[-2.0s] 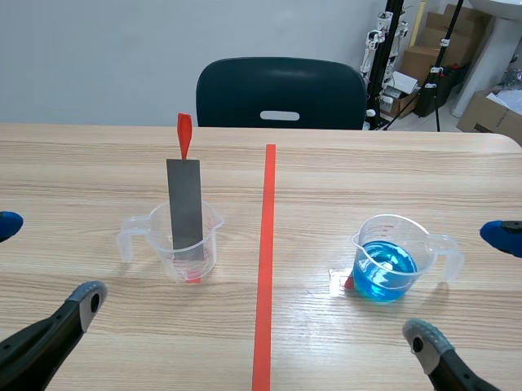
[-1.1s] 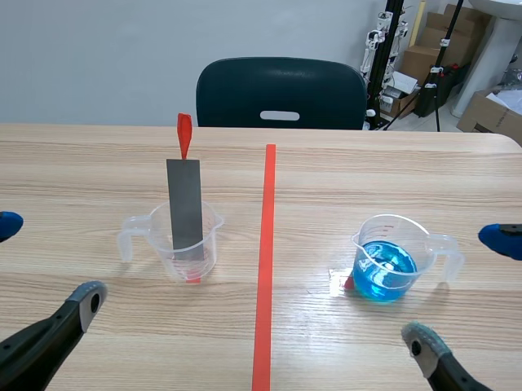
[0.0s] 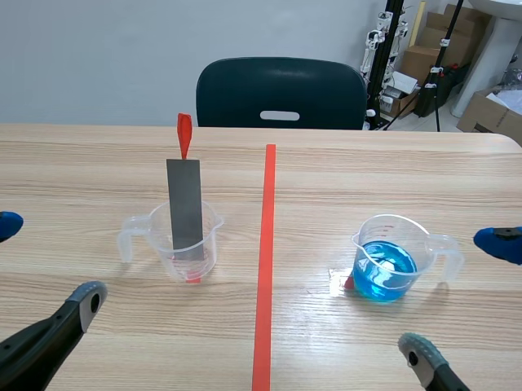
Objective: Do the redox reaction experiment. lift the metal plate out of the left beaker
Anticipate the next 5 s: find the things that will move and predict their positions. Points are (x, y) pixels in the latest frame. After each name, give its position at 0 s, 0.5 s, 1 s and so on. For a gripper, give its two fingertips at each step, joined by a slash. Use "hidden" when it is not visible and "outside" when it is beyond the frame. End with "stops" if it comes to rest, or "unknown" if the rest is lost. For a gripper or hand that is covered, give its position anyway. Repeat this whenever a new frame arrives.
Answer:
robot's left gripper: (2, 223)/(79, 276) outside/(30, 314) outside outside outside outside stops
robot's right gripper: (425, 347)/(491, 247) (421, 341)/(486, 250) (407, 223)/(457, 159) (370, 159)/(413, 118) (313, 135)/(354, 115) (239, 140)/(282, 118) (191, 131)/(236, 110) (165, 129)/(210, 106) (141, 132)/(188, 107) (140, 127)/(189, 110) (142, 135)/(191, 119)

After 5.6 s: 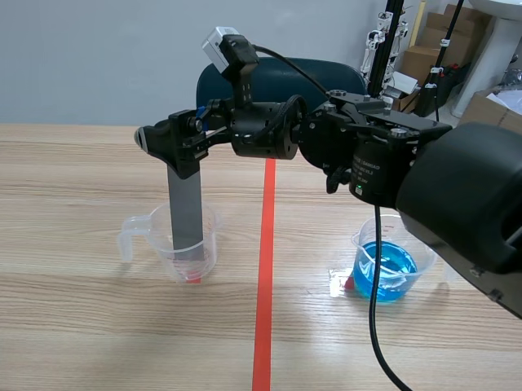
metal plate with red tab: (186, 200) (185, 201) (181, 202) (179, 204) (171, 207) (167, 193) (167, 154) (151, 116) (133, 89) (124, 66) (118, 48)
robot's right gripper: (144, 132)/(188, 119) (156, 128)/(180, 121) (167, 125)/(170, 124) (166, 129)/(167, 128) (149, 146)/(150, 145) (133, 122)/(134, 121) (125, 70)/(126, 69) outside outside outside outside

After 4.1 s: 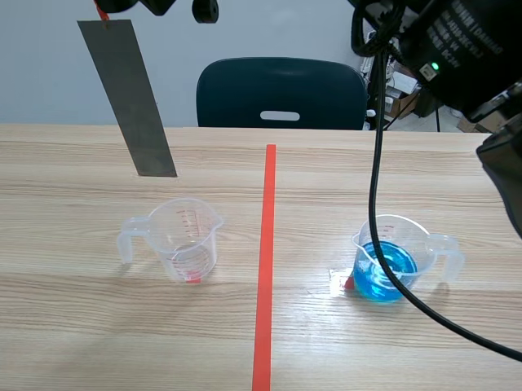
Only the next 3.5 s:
metal plate with red tab: (129, 85) (123, 62) (116, 47) (111, 47) (107, 50) (105, 52) stops

